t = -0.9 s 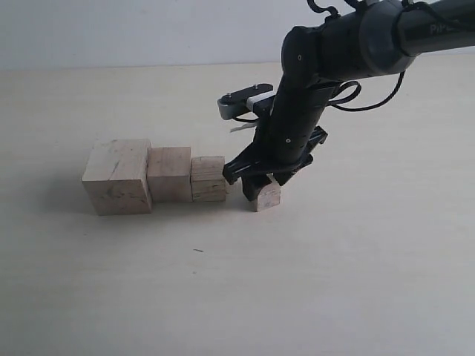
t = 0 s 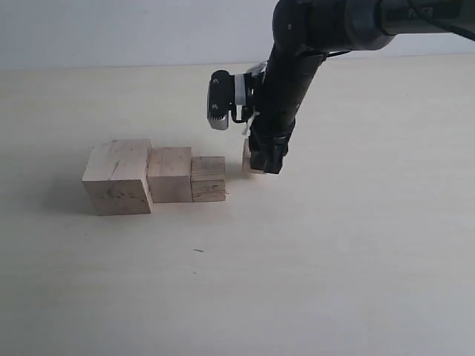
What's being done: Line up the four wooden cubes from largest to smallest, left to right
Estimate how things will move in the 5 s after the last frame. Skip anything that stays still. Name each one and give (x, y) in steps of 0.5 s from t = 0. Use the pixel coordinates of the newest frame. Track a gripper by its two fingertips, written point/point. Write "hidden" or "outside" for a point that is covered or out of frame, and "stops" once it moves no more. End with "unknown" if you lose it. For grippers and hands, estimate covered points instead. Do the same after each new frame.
smallest wooden cube: (255, 157) (249, 163) (243, 169) (241, 176) (239, 180) stops
robot's right gripper: (256, 169)/(256, 146) (245, 173)/(244, 152) (245, 179)/(244, 158) (239, 183)/(239, 162) (239, 190)/(238, 169) (237, 193)/(235, 170) (237, 196)/(240, 161) (240, 167)/(253, 137) (259, 104)/(259, 104) (325, 30)/(325, 30) outside

